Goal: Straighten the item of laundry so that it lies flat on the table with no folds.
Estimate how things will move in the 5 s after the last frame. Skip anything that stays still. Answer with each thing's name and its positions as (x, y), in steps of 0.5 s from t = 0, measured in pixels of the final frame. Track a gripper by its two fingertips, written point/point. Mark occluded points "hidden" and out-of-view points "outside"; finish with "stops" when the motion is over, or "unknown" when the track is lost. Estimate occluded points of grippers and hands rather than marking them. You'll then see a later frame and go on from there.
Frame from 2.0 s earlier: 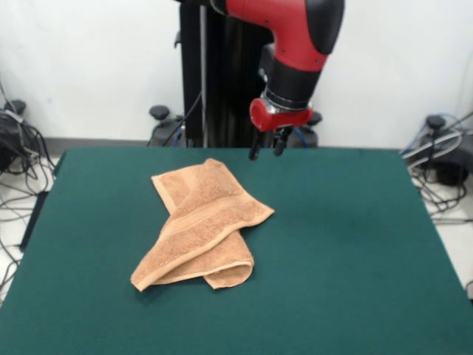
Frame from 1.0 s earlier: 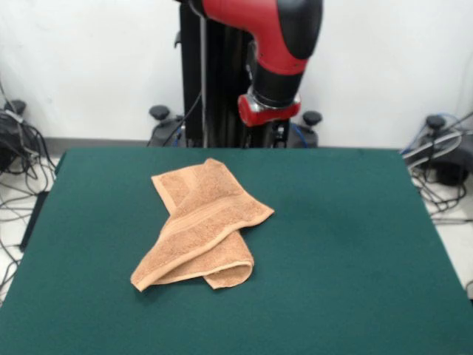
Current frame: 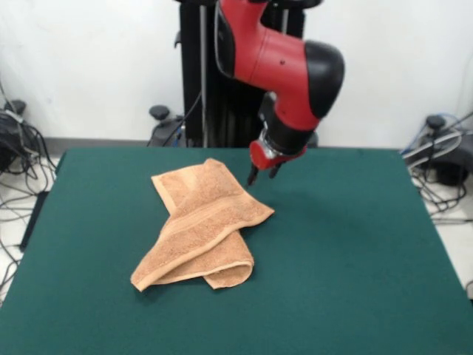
black two-finger gripper: (249, 184)/(271, 177) (241, 192)/(262, 184) (247, 195)/(268, 188) (248, 202)/(270, 195) (248, 203)/(270, 195) (255, 200)/(276, 192) (275, 187)/(296, 178) (283, 199)/(306, 190) (268, 251)/(294, 244) (278, 260)/(304, 253) (297, 238)/(321, 228)

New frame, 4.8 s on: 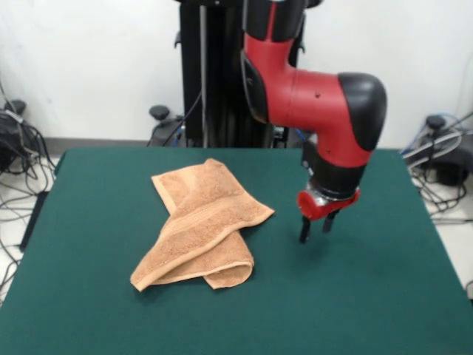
black two-finger gripper: (302, 242)/(326, 231) (290, 233)/(315, 222) (279, 234)/(304, 224) (278, 234)/(302, 223) (263, 206)/(288, 200) (244, 183)/(269, 179) (221, 160)/(244, 159) (191, 139)/(212, 139) (178, 140)/(198, 140) (194, 164)/(216, 164) (218, 182)/(240, 180)

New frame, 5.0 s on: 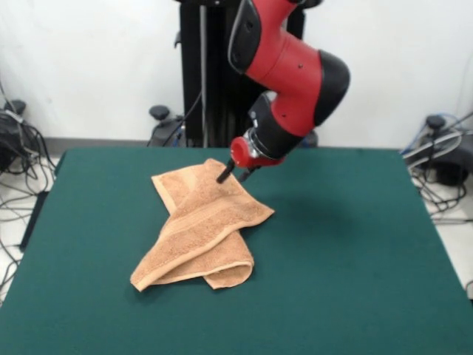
black two-finger gripper: (218, 182)/(240, 180) (224, 186)/(245, 184) (223, 183)/(241, 182) (223, 183)/(235, 183) (214, 189)/(225, 190) (207, 195)/(220, 196) (208, 197)/(222, 199) (220, 198)/(234, 199) (238, 194)/(252, 195) (246, 196)/(259, 199) (246, 200)/(258, 205)

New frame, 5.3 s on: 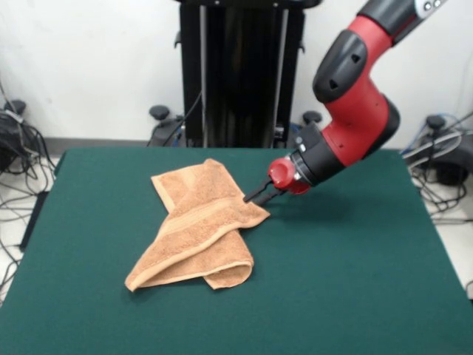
black two-finger gripper: (244, 200)/(256, 206) (243, 201)/(255, 206) (241, 201)/(254, 206) (241, 201)/(253, 206) (241, 201)/(253, 206) (241, 201)/(253, 206) (240, 202)/(253, 206) (240, 202)/(252, 206) (239, 202)/(252, 206) (239, 205)/(248, 207) (238, 208)/(243, 208)

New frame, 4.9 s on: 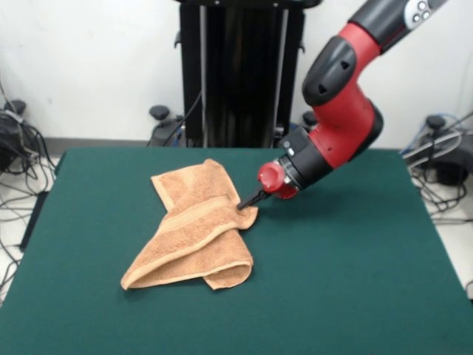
black two-finger gripper: (238, 208)/(242, 209) (239, 207)/(243, 208) (262, 200)/(267, 203) (277, 199)/(283, 201) (278, 202)/(284, 204) (268, 205)/(274, 207) (265, 205)/(271, 208) (261, 207)/(266, 209) (257, 209)/(263, 212) (254, 210)/(263, 214) (250, 209)/(267, 216)

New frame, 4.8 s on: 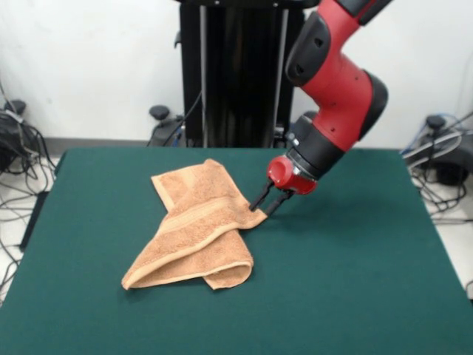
black two-finger gripper: (251, 209)/(267, 216) (250, 209)/(266, 215) (249, 207)/(264, 213) (243, 206)/(259, 212) (237, 206)/(253, 210) (233, 206)/(249, 211) (229, 208)/(243, 211) (229, 209)/(236, 212) (229, 209)/(234, 212) (230, 209)/(235, 212) (242, 209)/(246, 211)

